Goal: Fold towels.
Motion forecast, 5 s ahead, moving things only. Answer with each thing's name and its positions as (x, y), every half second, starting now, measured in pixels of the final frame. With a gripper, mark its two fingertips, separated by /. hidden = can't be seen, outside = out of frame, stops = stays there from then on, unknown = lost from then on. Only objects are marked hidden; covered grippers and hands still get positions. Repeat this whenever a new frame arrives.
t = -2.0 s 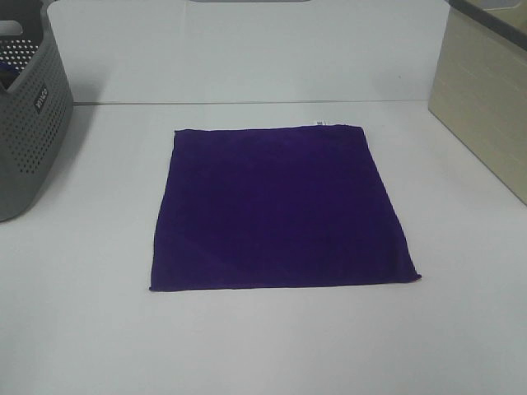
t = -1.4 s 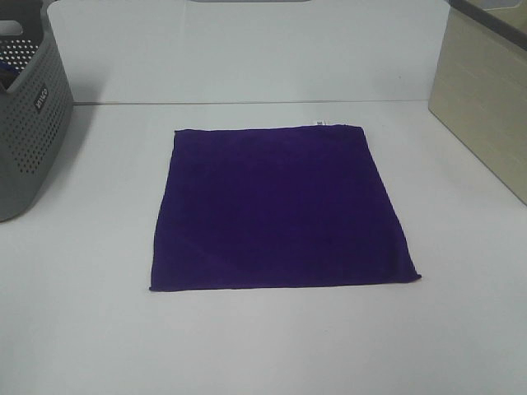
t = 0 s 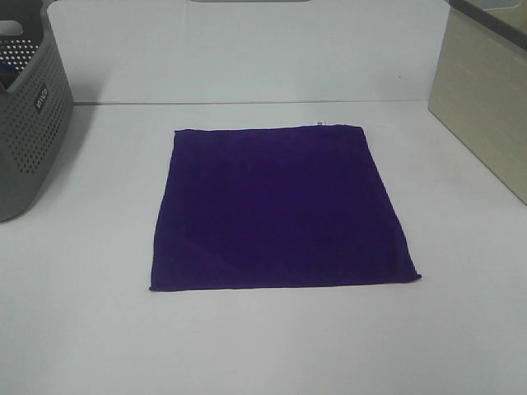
left gripper: outside outside outside outside outside outside outside (50, 193)/(0, 222) (118, 230)/(63, 253) (119, 241)/(66, 260) (142, 252)/(90, 272)
right gripper: outside outside outside outside outside outside (503, 100)/(525, 136) (418, 136)/(490, 170) (385, 218)/(447, 247) (402, 217)/(460, 243) (414, 221)/(462, 252)

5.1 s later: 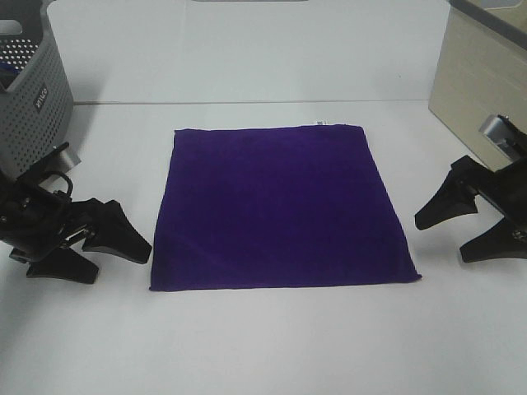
purple towel: (278, 209) (278, 209) (278, 209) (278, 209) (278, 208) (278, 209) (279, 211) (279, 212) (279, 182) (286, 158) (286, 153)
left gripper: (149, 255)/(96, 276) (149, 254)/(97, 275) (150, 254)/(97, 274) (149, 248)/(98, 269) (228, 252)/(176, 273) (227, 257)/(189, 273) (212, 262)/(190, 272) (195, 265)/(188, 270) (192, 210)/(185, 215) (213, 156)/(207, 160) (217, 141)/(211, 145)
right gripper: (417, 222)/(463, 255) (415, 225)/(460, 257) (413, 227)/(457, 259) (387, 227)/(420, 259) (349, 240)/(386, 260) (350, 248)/(378, 262) (358, 256)/(374, 265) (366, 260)/(371, 265) (372, 190)/(376, 195) (363, 122)/(368, 127) (359, 111)/(364, 116)

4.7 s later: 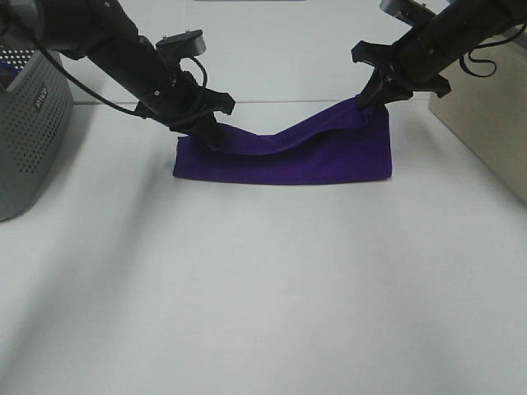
purple towel: (288, 152) (286, 154) (283, 156) (280, 157) (276, 157) (276, 157) (276, 157) (285, 158) (303, 159) (301, 156) (285, 148)
left gripper: (221, 140)/(214, 144) (216, 142)/(209, 146) (209, 147)/(202, 150) (203, 159)/(182, 162) (207, 141)/(166, 142) (197, 130)/(152, 134) (187, 142)/(146, 157) (222, 151)/(185, 161) (237, 167)/(216, 168) (235, 158)/(228, 162) (240, 126)/(234, 131)
right gripper: (358, 101)/(363, 106) (359, 117)/(364, 121) (359, 130)/(364, 134) (357, 131)/(376, 137) (359, 116)/(400, 122) (363, 99)/(412, 104) (365, 102)/(413, 110) (363, 104)/(412, 111) (362, 105)/(410, 115) (362, 97)/(412, 109) (365, 70)/(417, 86)

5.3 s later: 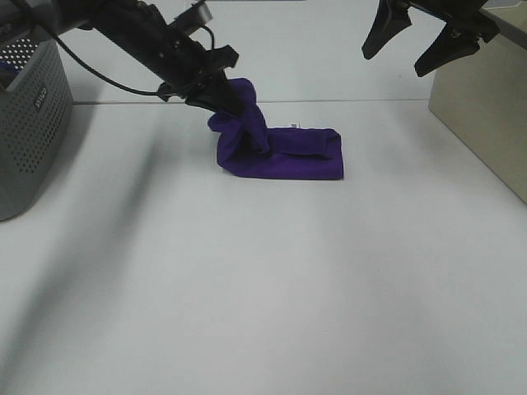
purple towel: (276, 144) (291, 144) (301, 147) (306, 150) stops
left gripper: (243, 109)/(238, 114) (292, 112)/(287, 118) (324, 108)/(303, 118) (297, 88)/(258, 100) (183, 54)/(132, 53) outside outside outside outside outside outside
right gripper: (366, 56)/(419, 73) (366, 35)/(420, 56) (365, 21)/(418, 45) (370, 18)/(424, 40) outside outside outside outside outside outside outside

